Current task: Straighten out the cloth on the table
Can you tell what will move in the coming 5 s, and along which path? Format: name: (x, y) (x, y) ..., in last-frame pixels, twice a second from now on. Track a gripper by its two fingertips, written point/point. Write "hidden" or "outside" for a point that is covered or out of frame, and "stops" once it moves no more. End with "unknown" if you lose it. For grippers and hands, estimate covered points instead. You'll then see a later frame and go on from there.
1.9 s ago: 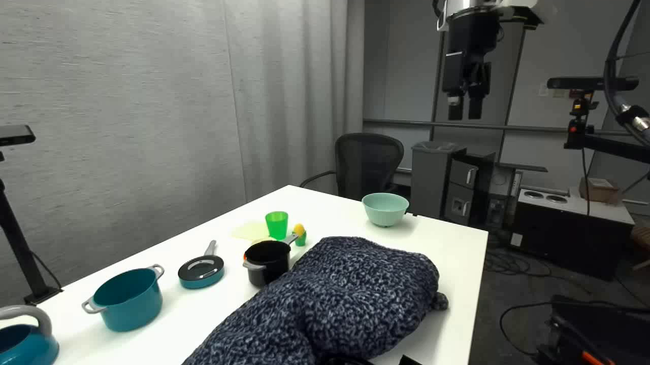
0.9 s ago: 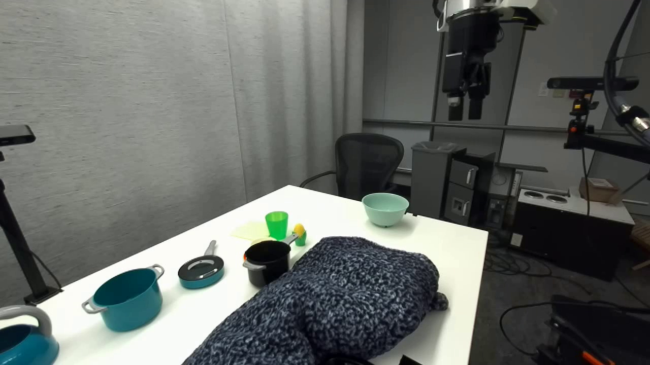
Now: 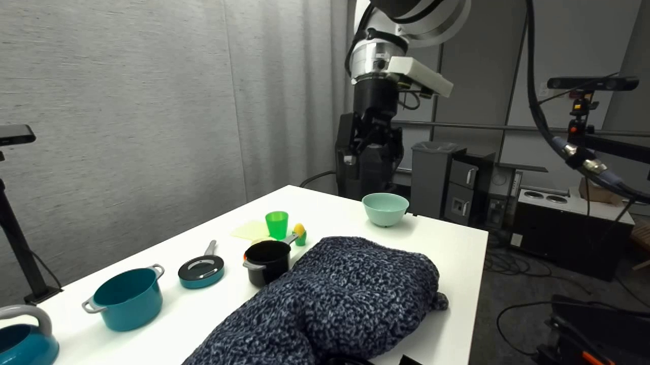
dark blue patterned cloth: (325, 308) (325, 308) (325, 308) (325, 308) (325, 308) (325, 308) (325, 308) (325, 308) (324, 308) (316, 309) (297, 310)
gripper: (387, 181)/(356, 180) (379, 217)/(349, 227) (379, 216)/(350, 226) (344, 253)/(304, 258) (290, 347)/outside (296, 353)/outside (292, 362)/outside (271, 359)/outside outside outside (194, 338)/(190, 338)

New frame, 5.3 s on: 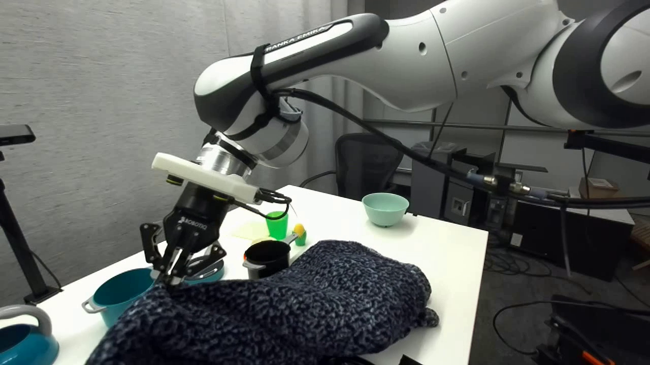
dark blue patterned cloth: (285, 311) (297, 313) (308, 315) (308, 315) (308, 315) (307, 315) (305, 313) (303, 311) (302, 307) (308, 297) (307, 299)
gripper: (163, 302)/(159, 301) outside (297, 364)/outside (335, 277)/(306, 303) (332, 255)/(297, 269) (360, 258)/(326, 269) (368, 282)/(334, 289) (363, 278)/(347, 281) (359, 246)/(355, 247) (355, 219)/(351, 220) (380, 218)/(371, 220)

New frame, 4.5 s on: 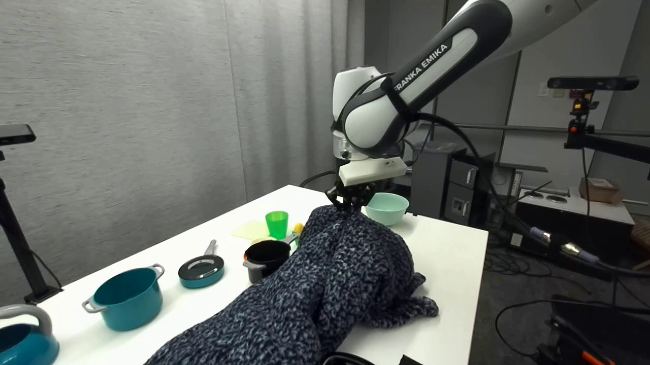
gripper: (353, 220)/(349, 221) (379, 218)/(372, 220) (377, 251)/(348, 255) (390, 274)/(352, 276) (403, 274)/(363, 287) (431, 267)/(397, 287) (403, 280)/(365, 290) (399, 278)/(359, 285) (401, 280)/(362, 287) (432, 278)/(393, 284) (447, 276)/(409, 276)

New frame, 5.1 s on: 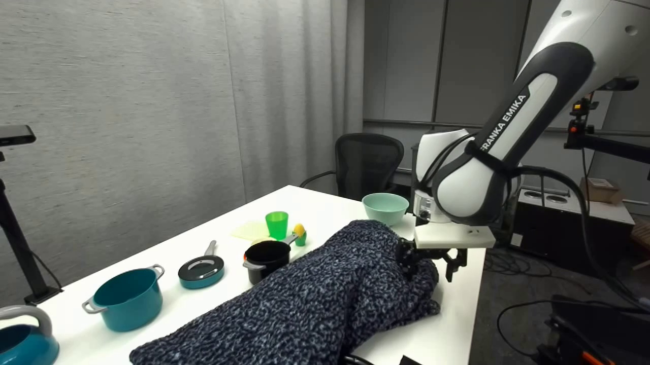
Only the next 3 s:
dark blue patterned cloth: (308, 303) (314, 302) (322, 300) stops
gripper: (447, 278)/(410, 278) (435, 273)/(416, 273) (433, 262)/(431, 263) (434, 256)/(415, 261) (425, 242)/(397, 251) (412, 254)/(383, 259) (401, 278)/(371, 287)

